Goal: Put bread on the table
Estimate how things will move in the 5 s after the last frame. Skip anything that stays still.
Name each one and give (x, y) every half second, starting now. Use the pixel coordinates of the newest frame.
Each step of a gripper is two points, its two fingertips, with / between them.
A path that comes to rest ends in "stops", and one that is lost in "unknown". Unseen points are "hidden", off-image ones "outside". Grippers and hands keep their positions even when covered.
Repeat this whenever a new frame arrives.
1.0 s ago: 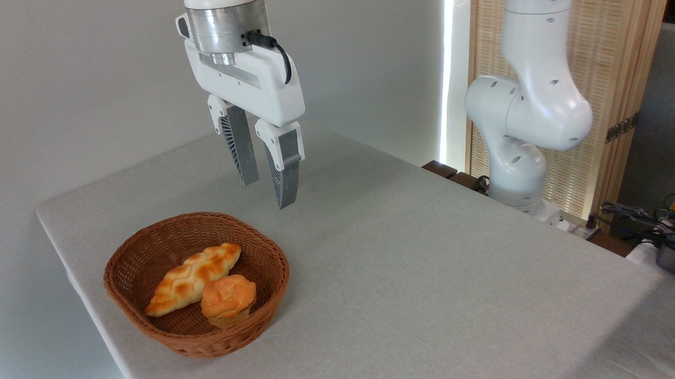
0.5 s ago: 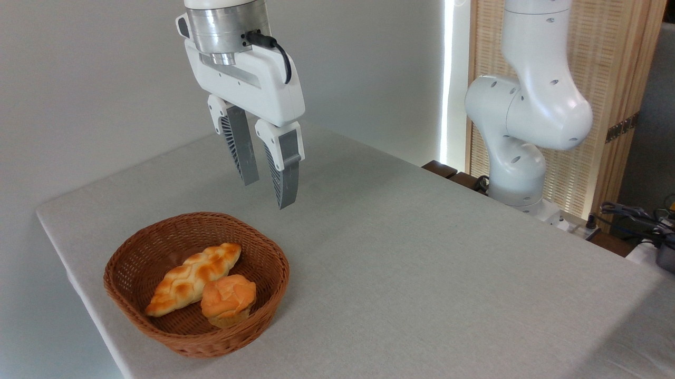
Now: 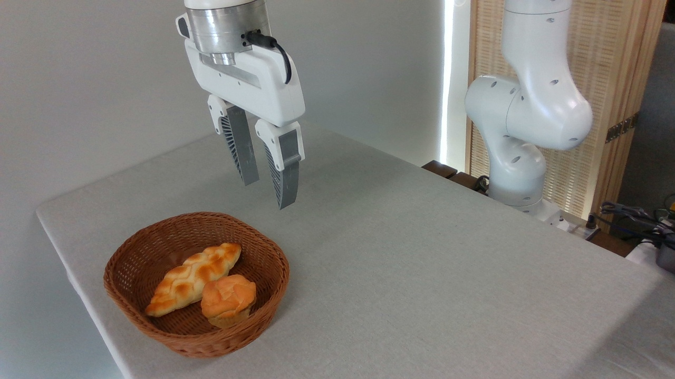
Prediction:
orange muffin: (229, 300) (229, 300) (229, 300) (229, 300) (228, 301) (229, 302) (247, 276) (277, 233) (315, 229) (346, 251) (355, 259)
robot gripper: (251, 183)/(287, 206) (220, 192)/(253, 218) (186, 240)/(215, 270) (214, 263)/(244, 293) (216, 280)/(246, 311) (221, 289)/(237, 305) (241, 266)/(252, 276) (270, 221)/(281, 231) (308, 219)/(318, 228) (320, 224)/(338, 243) (288, 197)/(317, 222)

